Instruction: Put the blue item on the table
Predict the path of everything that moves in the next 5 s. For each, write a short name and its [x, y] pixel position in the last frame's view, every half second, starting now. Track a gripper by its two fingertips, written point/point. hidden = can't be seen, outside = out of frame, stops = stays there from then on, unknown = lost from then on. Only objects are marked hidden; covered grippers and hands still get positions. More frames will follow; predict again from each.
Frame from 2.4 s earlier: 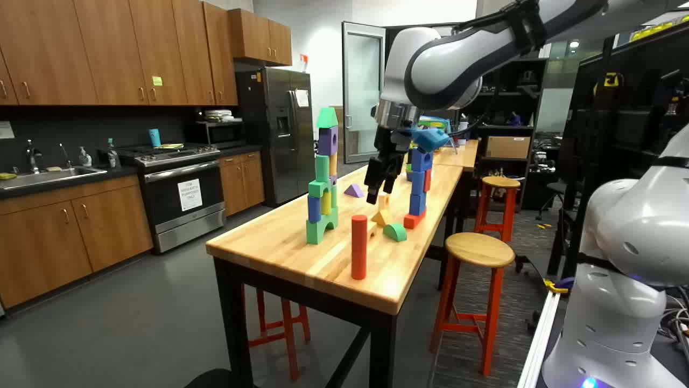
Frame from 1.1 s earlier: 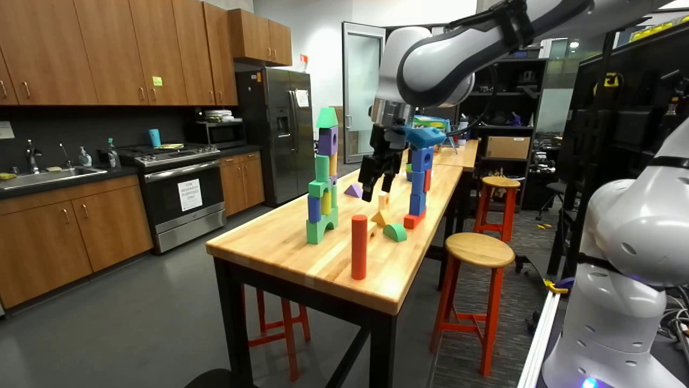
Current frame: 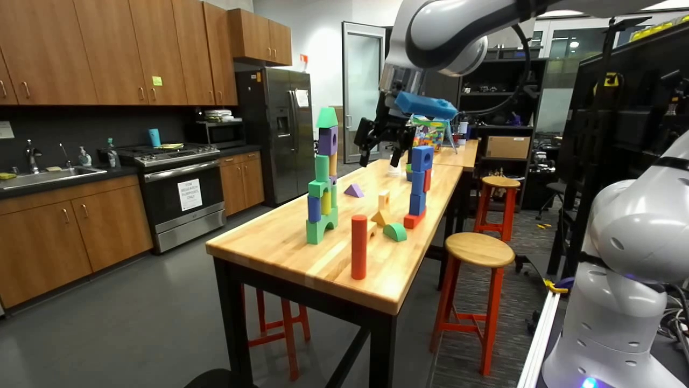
gripper: [392, 167]/[363, 166] [387, 167]/[356, 162] [394, 165]/[363, 155] [412, 157]/[383, 143] [420, 149]/[398, 133] [416, 153]/[392, 137] [419, 156]/[392, 141] [427, 161]/[401, 149] [438, 160]/[412, 150] [433, 146]/[408, 135] [434, 138]/[414, 124]

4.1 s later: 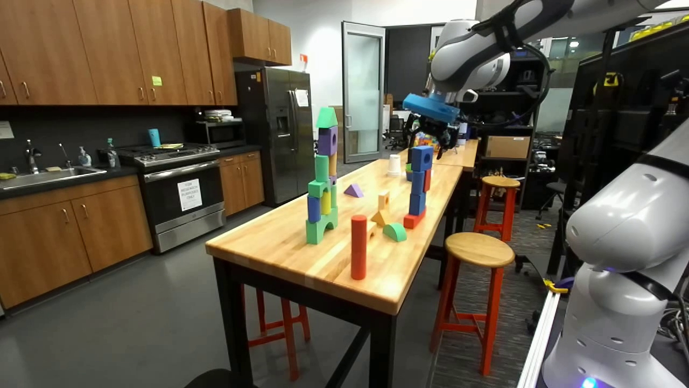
gripper: [437, 159]/[411, 148] [433, 145]/[408, 134] [435, 138]/[414, 124] [433, 142]/[413, 129] [434, 145]/[414, 133] [434, 146]/[413, 134] [432, 150]/[412, 139] [431, 152]/[412, 142] [434, 156]/[414, 146] [427, 156]/[416, 151] [425, 153]/[416, 149]

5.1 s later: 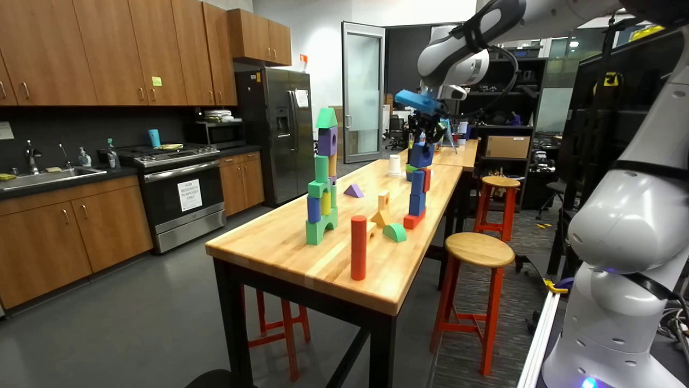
blue foam block with hole: [422, 155] [412, 154] [402, 152] [402, 155] [404, 169] [407, 183] [400, 190] [393, 197] [386, 204] [388, 221] [398, 268]
gripper: [425, 152]/[416, 148] [420, 140]/[410, 136] [407, 149]/[394, 147] [406, 152]/[393, 149] [410, 169]/[398, 170] [413, 177]/[402, 180] [408, 183]/[398, 186] [393, 191]/[383, 193] [394, 197]/[383, 199] [395, 203]/[382, 206] [397, 203]/[380, 207]

